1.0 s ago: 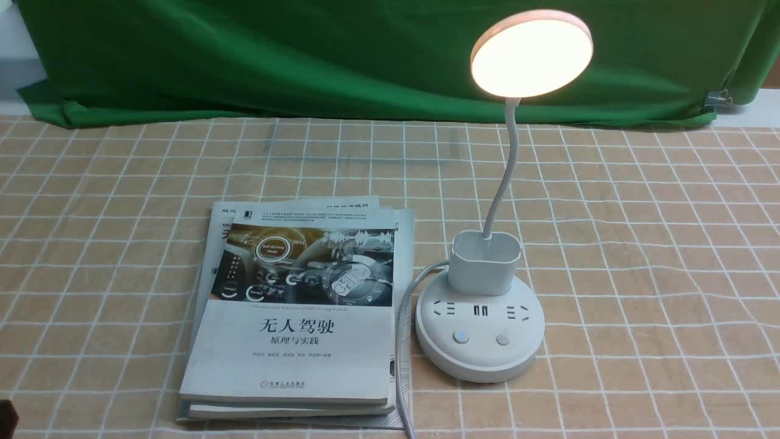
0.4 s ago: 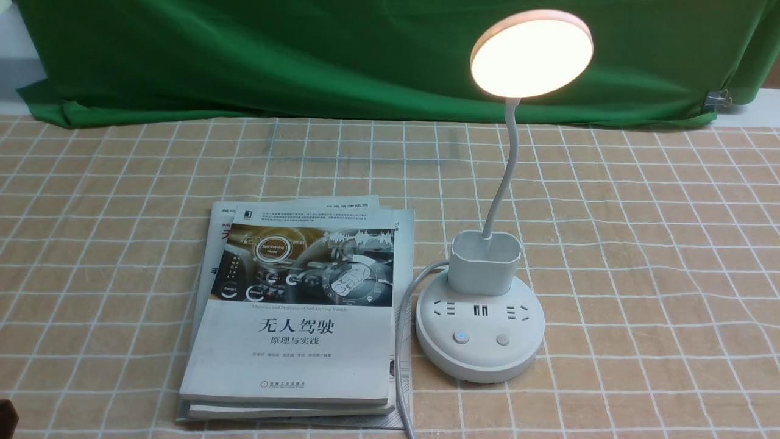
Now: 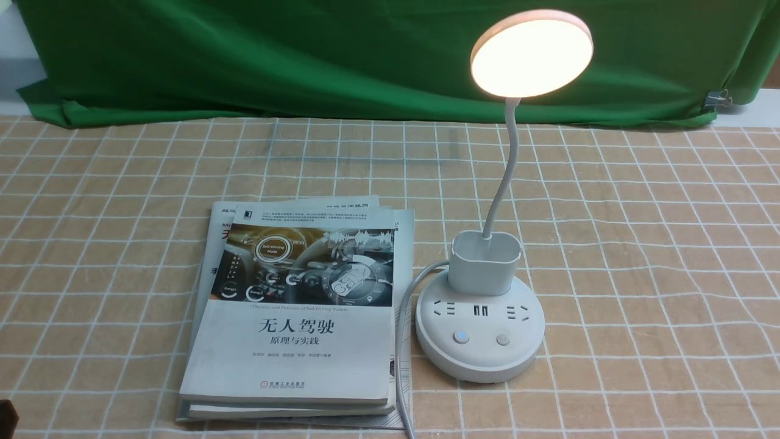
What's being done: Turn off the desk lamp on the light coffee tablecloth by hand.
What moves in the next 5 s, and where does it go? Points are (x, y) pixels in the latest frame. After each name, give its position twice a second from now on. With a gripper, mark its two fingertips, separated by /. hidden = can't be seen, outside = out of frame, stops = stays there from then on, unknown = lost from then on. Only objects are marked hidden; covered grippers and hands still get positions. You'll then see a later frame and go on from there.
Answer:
robot's right gripper: outside outside outside (731, 379)/(736, 378) (574, 340)/(578, 338) (513, 330)/(516, 328) (513, 322)/(516, 320) (511, 330)/(514, 328) (515, 310)/(519, 309) (511, 329)/(514, 327) (508, 323)/(511, 322)

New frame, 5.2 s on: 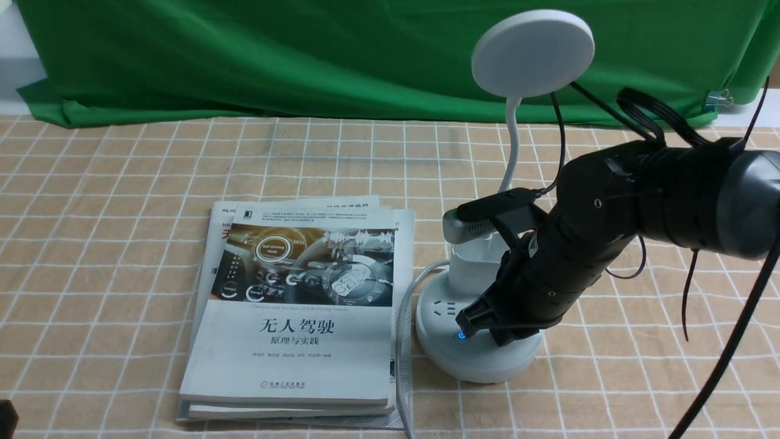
robot's right gripper: (506, 331)/(509, 330) (509, 313)/(512, 312) (508, 330)/(511, 329) (510, 323)/(513, 322) (602, 370)/(606, 368) (649, 375)/(656, 371) outside outside outside outside outside

